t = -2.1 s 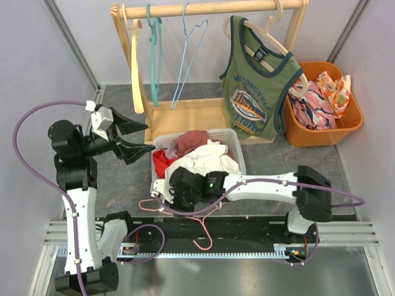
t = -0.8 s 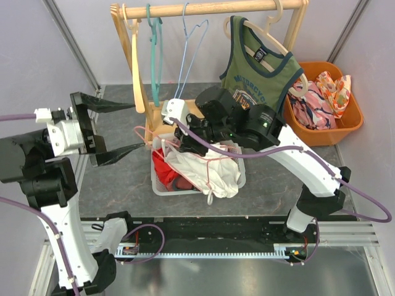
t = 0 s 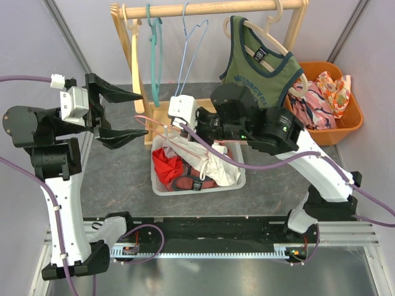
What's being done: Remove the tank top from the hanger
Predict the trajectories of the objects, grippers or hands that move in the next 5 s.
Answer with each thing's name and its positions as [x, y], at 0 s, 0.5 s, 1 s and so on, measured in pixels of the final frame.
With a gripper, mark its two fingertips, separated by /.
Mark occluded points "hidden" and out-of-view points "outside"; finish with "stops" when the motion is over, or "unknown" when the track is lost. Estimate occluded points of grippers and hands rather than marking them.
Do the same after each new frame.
pink wire hanger: [182, 138] [182, 138] [182, 138] [182, 138] [184, 138] [188, 139] [189, 140] [192, 141] [195, 142] [195, 144] [195, 146]
white tank top: [205, 158] [206, 160] [204, 159] [202, 159] [202, 160] [202, 160] [205, 163] [209, 164] [214, 164] stops
robot's left gripper: [143, 96]/[148, 128] [151, 113]/[154, 136] [153, 123]/[154, 132] [153, 126]/[154, 134] [153, 130]/[153, 130] [152, 124]/[152, 124] [152, 130]/[152, 130] [150, 130]/[150, 130] [152, 135]/[152, 135] [152, 139]/[152, 139] [153, 139]/[153, 139]
robot's right gripper: [182, 132]/[182, 132] [181, 134]/[181, 134] [176, 137]/[176, 137] [176, 138]/[176, 138] [178, 136]/[178, 135] [192, 135]/[200, 119] [195, 149]/[205, 131] [191, 121]/[207, 100] [204, 128]/[220, 105] [201, 116]/[217, 90] [173, 110]/[184, 82]

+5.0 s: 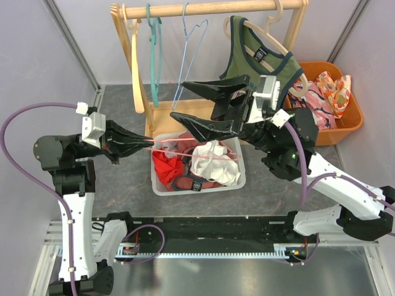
pink wire hanger: [195, 146] [197, 133] [199, 122] [198, 122] [198, 126] [198, 127] [197, 124] [183, 100] [167, 122] [159, 136] [161, 136]
white tank top: [214, 163] [214, 162] [216, 160] [216, 160] [215, 161] [215, 162] [215, 161] [212, 152] [206, 159] [202, 166] [200, 169]
robot's left gripper: [153, 139]/[153, 139] [151, 132]/[151, 132] [144, 124]/[144, 124] [144, 123]/[144, 123] [145, 127]/[145, 127] [145, 127]/[145, 127] [147, 129]/[147, 129] [149, 130]/[150, 133] [147, 132]/[154, 153] [149, 146]/[155, 169] [152, 168]/[157, 193]
robot's right gripper: [173, 110]/[184, 82] [290, 107]/[310, 84] [232, 148]/[243, 133] [235, 147]/[249, 137] [234, 136]/[247, 128] [226, 132]/[235, 126] [234, 130]/[234, 130] [237, 122]/[237, 122] [221, 119]/[221, 119] [216, 138]/[216, 138] [215, 143]/[215, 143]

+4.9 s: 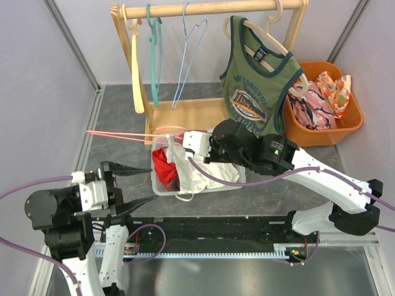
pink wire hanger: [160, 136] [162, 134] [163, 154] [165, 164] [163, 158] [162, 147] [166, 142] [170, 142] [174, 143] [176, 145] [176, 147]
robot's left gripper: [152, 168]/[157, 192] [148, 165]/[154, 190] [145, 122]/[151, 146] [148, 118]/[150, 136] [147, 143]/[150, 163] [100, 81]/[121, 102] [126, 90]/[142, 98] [155, 119]/[166, 139] [159, 133]/[166, 156] [160, 144]/[162, 150] [161, 151]/[161, 151]
robot's right gripper: [212, 145]/[212, 145] [215, 149]/[215, 149] [219, 161]/[219, 161] [219, 164]/[219, 164] [218, 157]/[218, 157] [213, 146]/[213, 146] [215, 143]/[215, 143] [221, 151]/[221, 151] stops

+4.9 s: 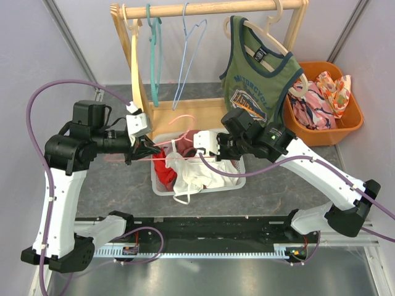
pink wire hanger: [175, 147] [177, 147] [183, 146] [195, 100] [195, 100] [194, 105] [194, 108] [194, 106] [194, 103] [195, 104] [196, 106]
white tank top: [199, 171] [200, 170] [202, 167] [205, 157] [203, 158] [202, 159] stops
robot's left gripper: [161, 150]/[161, 150] [161, 152]/[161, 152] [168, 150]/[168, 150] [175, 108]/[175, 108] [177, 106]/[177, 106] [174, 111]/[174, 111] [170, 117]/[170, 117] [171, 115]/[171, 115] [175, 110]/[175, 110] [179, 114]/[179, 114] [182, 111]/[182, 111]
robot's right gripper: [219, 153]/[219, 153] [215, 150]/[217, 130] [224, 160]/[232, 131] [230, 158]/[244, 129] [217, 119]/[232, 87] [222, 106]/[233, 60] [264, 23]/[299, 19] [307, 36]/[324, 38] [273, 80]/[280, 58] [249, 104]/[251, 83] [245, 111]/[244, 91]

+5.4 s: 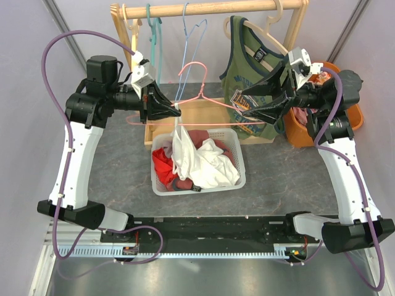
pink wire hanger: [197, 108] [197, 103] [198, 101] [198, 102] [198, 103] [201, 103] [205, 105] [205, 103] [203, 98] stops
robot's left gripper: [181, 113]/[181, 113] [180, 107]/[180, 107] [180, 105]/[180, 105] [178, 93]/[179, 117] [161, 108]/[168, 136] [144, 104]/[158, 128] [147, 122]/[158, 140] [157, 128]/[164, 142] [131, 106]/[149, 128] [145, 128]/[156, 143] [158, 122]/[165, 134]
robot's right gripper: [244, 112]/[243, 93] [242, 112]/[241, 95] [240, 110]/[240, 101] [240, 105]/[240, 105] [239, 105]/[239, 105] [245, 104]/[245, 104] [249, 106]/[249, 106] [247, 106]/[247, 106] [246, 102]/[246, 102] [245, 98]/[245, 98] [244, 102]/[244, 102]

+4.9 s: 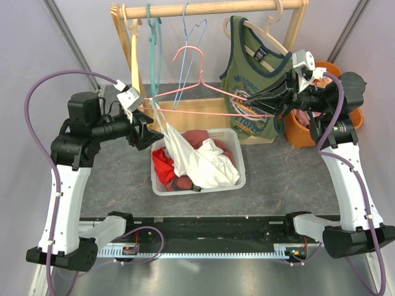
pink wire hanger: [203, 96] [203, 99] [202, 102] [201, 105] [207, 93] [228, 56] [243, 37] [252, 40] [255, 47] [254, 56] [252, 66]
white tank top: [200, 160] [200, 161] [195, 159] [185, 155] [181, 154] [189, 157] [198, 165] [204, 155] [206, 149] [207, 153] [207, 157]
blue wire hanger: [188, 54] [188, 54] [188, 54] [188, 54] [188, 54] [188, 54] [190, 54] [195, 56] stops
robot's left gripper: [154, 121]/[164, 135] [163, 129]/[163, 129] [152, 131]/[152, 131] [128, 106]/[128, 106] [128, 106]/[128, 106] [163, 126]/[163, 126] [195, 131]/[195, 131] [201, 107]/[201, 107] [198, 114]/[198, 114] [189, 167]/[189, 170] [183, 149]/[189, 168]
robot's right gripper: [245, 101]/[245, 101] [243, 104]/[243, 104] [243, 104]/[243, 104] [244, 107]/[244, 107] [245, 111]/[245, 111] [256, 78]/[256, 78] [274, 60]/[274, 60] [284, 71]/[284, 71] [282, 73]/[282, 73] [281, 82]/[281, 82] [288, 98]/[288, 98]

